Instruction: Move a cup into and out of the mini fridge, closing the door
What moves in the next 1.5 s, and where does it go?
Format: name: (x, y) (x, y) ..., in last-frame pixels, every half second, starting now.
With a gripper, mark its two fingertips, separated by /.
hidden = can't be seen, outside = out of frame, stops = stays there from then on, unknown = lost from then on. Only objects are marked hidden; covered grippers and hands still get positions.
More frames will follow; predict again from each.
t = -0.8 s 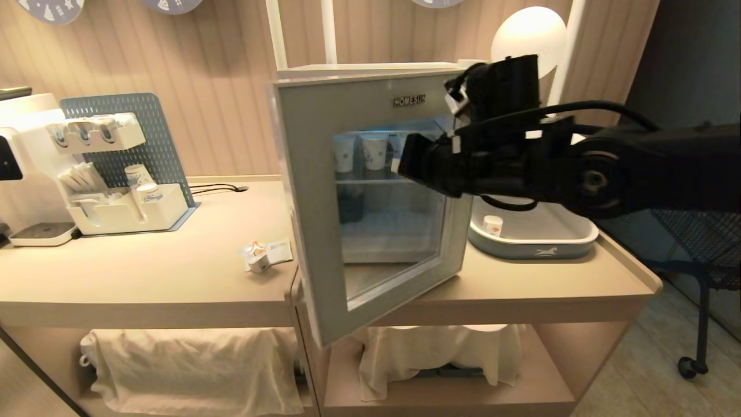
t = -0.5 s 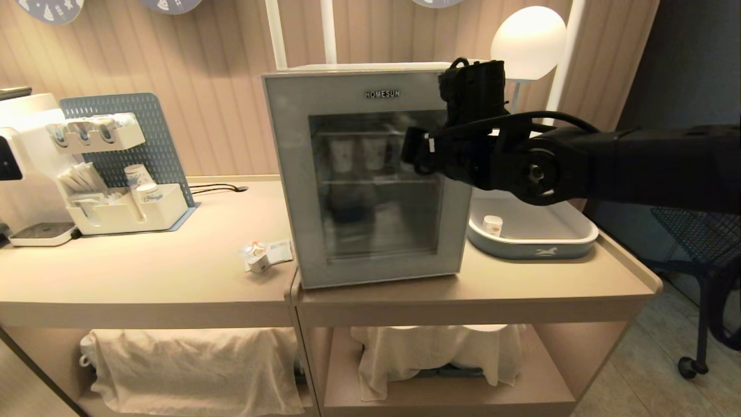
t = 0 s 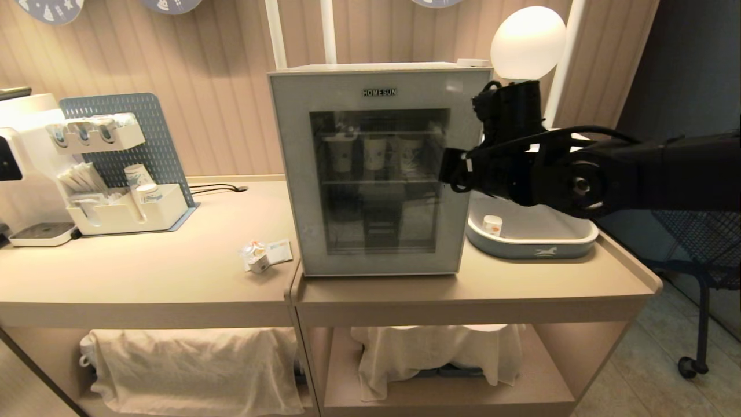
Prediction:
robot's right gripper: (455, 167)/(456, 168) (633, 129)/(635, 130) outside outside

